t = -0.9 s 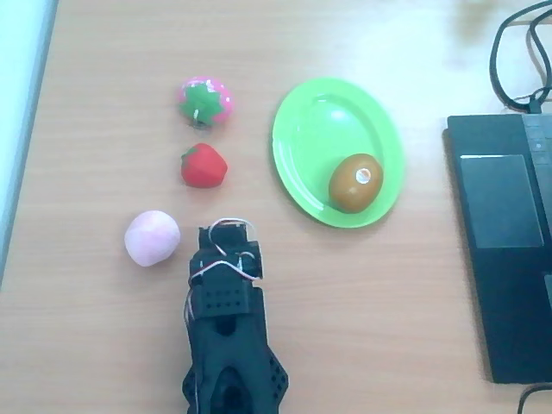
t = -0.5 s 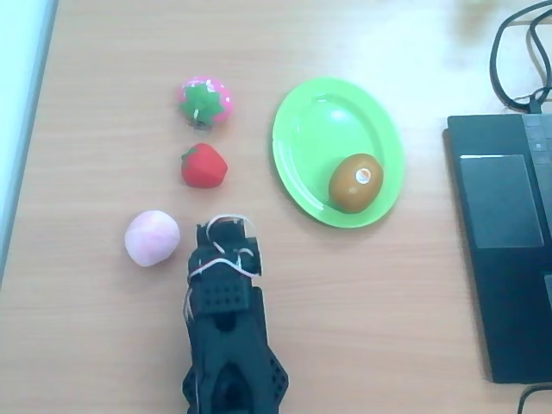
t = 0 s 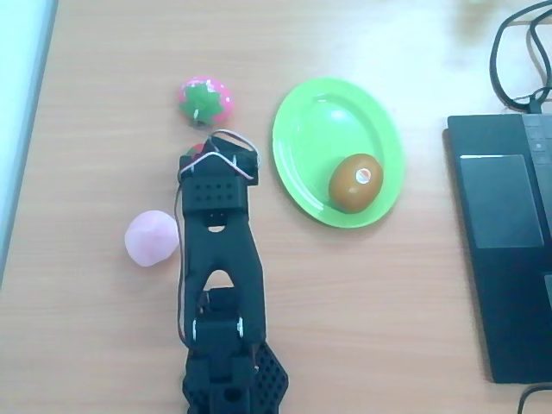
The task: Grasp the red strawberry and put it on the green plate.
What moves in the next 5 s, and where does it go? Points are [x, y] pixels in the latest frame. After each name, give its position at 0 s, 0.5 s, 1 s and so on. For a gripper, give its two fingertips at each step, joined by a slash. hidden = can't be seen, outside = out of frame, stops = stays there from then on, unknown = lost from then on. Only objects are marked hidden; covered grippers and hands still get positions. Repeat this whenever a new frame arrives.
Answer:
gripper: [228, 187]/[237, 168] [212, 208]/[236, 144] [199, 182]/[193, 123] [219, 203]/[179, 162] [245, 189]/[208, 166] [245, 176]/[196, 149] [239, 178]/[186, 154] [235, 176]/[187, 150] [233, 174]/[191, 151] [230, 178]/[176, 156] [231, 179]/[194, 162]

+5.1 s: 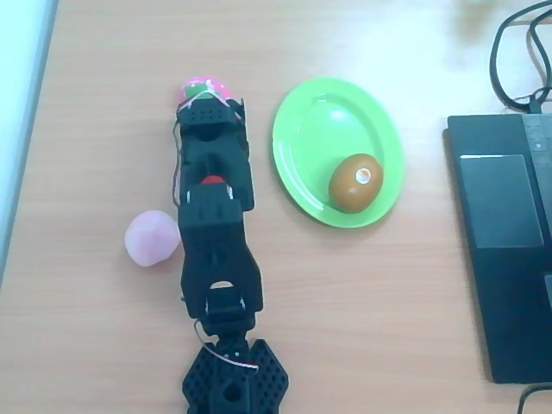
red strawberry: [207, 166] [206, 166] hidden hidden hidden [350, 112] stops
gripper: [230, 180]/[196, 164] [227, 171]/[200, 152] [270, 131]/[269, 96] [331, 121]/[346, 89] [353, 141]/[373, 106] [343, 141]/[368, 94] [318, 71]/[326, 45] [227, 73]/[227, 73] [234, 190]/[234, 190] [236, 213]/[236, 213] [233, 264]/[233, 264]

